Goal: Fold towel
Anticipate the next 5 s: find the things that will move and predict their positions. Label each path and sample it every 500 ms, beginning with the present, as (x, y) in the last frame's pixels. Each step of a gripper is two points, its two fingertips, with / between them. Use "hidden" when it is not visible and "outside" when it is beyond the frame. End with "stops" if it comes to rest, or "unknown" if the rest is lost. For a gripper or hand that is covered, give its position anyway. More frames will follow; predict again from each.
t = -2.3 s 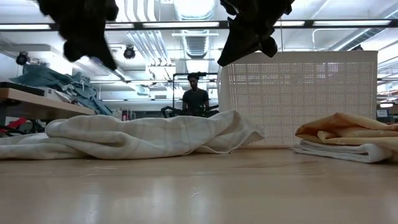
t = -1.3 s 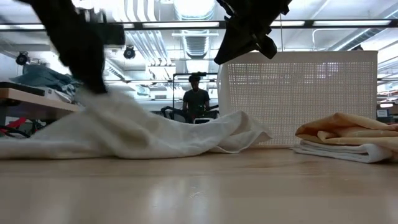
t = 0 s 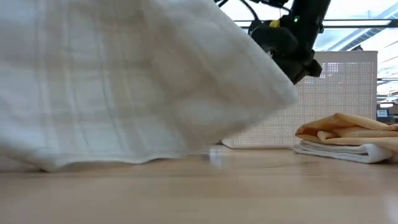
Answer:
white and beige plaid towel: (118, 68) (118, 66) (118, 64) (118, 61) (123, 44) (121, 16) (118, 22) (155, 37) (196, 40) (226, 77) (264, 112)
robot's left gripper: outside outside outside outside outside outside outside outside outside (101, 15)/(100, 5) (88, 80)/(87, 66)
robot's right gripper: (272, 103)/(272, 103) (239, 66)/(239, 66) (206, 112)/(212, 122) (194, 107)/(218, 136) (176, 79)/(195, 113) (161, 36)/(174, 69) (161, 39)/(167, 52) (185, 37)/(185, 38) outside outside outside

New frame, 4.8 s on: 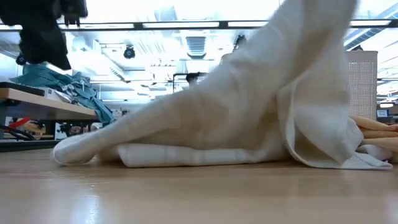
white and beige plaid towel: (261, 112) (269, 111) (271, 111) (271, 107) (249, 76) (233, 53) (237, 55) (246, 62) (255, 68) (262, 81) (269, 93)
robot's left gripper: (71, 68)/(68, 56) (79, 112)/(84, 101) (88, 139)/(95, 128) (116, 136)/(119, 130) (115, 1)/(115, 1) outside outside (108, 10)/outside outside outside (98, 41)/(98, 33)

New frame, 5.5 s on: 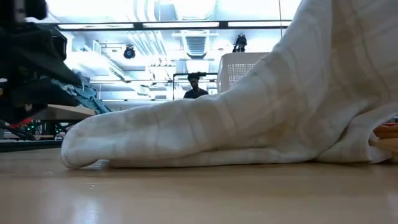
white and beige plaid towel: (277, 106) (277, 105) (271, 100) (245, 78) (218, 56) (236, 48) (224, 28) (233, 49) (215, 81) (201, 128) (205, 171)
robot's left gripper: (75, 107)/(76, 91) (98, 128)/(105, 113) (123, 123)/(128, 108) (132, 53)/(132, 53) outside outside outside outside outside outside outside

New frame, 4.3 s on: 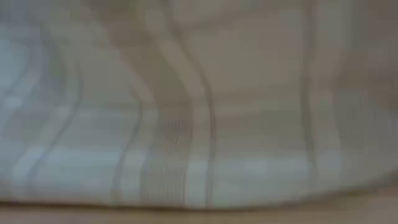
white and beige plaid towel: (199, 100) (205, 171) stops
robot's left gripper: outside outside (7, 76)/(0, 64) (29, 98)/(23, 84) (43, 84)/(37, 71) (46, 76)/(40, 61) (64, 74)/(61, 61) (90, 78)/(89, 69) (102, 76)/(101, 68) (107, 74)/(107, 69) (109, 74)/(109, 69)
robot's right gripper: outside outside outside (351, 108)/(339, 103) (339, 117)/(331, 113) (331, 130)/(330, 130) (334, 99)/(334, 99) (339, 104)/(335, 102) (341, 122)/(333, 116) (339, 138)/(332, 131) (328, 130)/(328, 129)

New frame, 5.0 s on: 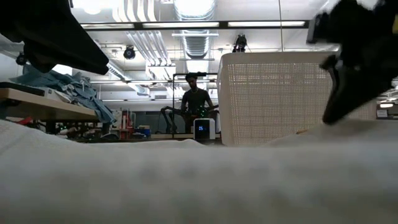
white and beige plaid towel: (205, 171) (221, 159) (221, 154) (221, 149) (216, 142) (217, 147) (218, 158) (212, 166) stops
robot's left gripper: (109, 74)/(109, 69) (100, 89)/(100, 84) (21, 154)/(12, 152) (25, 176)/(17, 175) (22, 114)/(22, 114) (83, 97)/(83, 97) (99, 119)/(99, 119) (81, 112)/(74, 109) outside outside outside
robot's right gripper: (328, 130)/(328, 129) (315, 63)/(315, 63) (346, 30)/(346, 30) (350, 33)/(350, 33) (363, 28)/(363, 28) (360, 32)/(360, 32) (352, 49)/(351, 48) (361, 59)/(356, 54) outside outside outside

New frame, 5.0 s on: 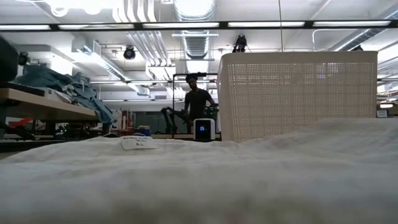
white and beige plaid towel: (211, 168) (205, 124) (205, 115) (207, 118) (213, 123) (221, 126) (227, 141) (227, 141) (228, 141) (235, 138) (246, 131)
robot's left gripper: outside outside (40, 56)/(40, 56) (91, 72)/(91, 72) (103, 101)/(103, 101) (114, 101)/(114, 101) (119, 110)/(117, 113) (82, 120)/(80, 120) (78, 135)/(80, 134) (88, 149)/(91, 147) (75, 153)/(75, 153)
robot's right gripper: outside outside outside outside (340, 78)/(340, 78) (313, 82)/(313, 82) (313, 84)/(308, 82) (358, 79)/(352, 79) (370, 91)/(373, 99) (356, 112)/(359, 118) (388, 77)/(388, 78)

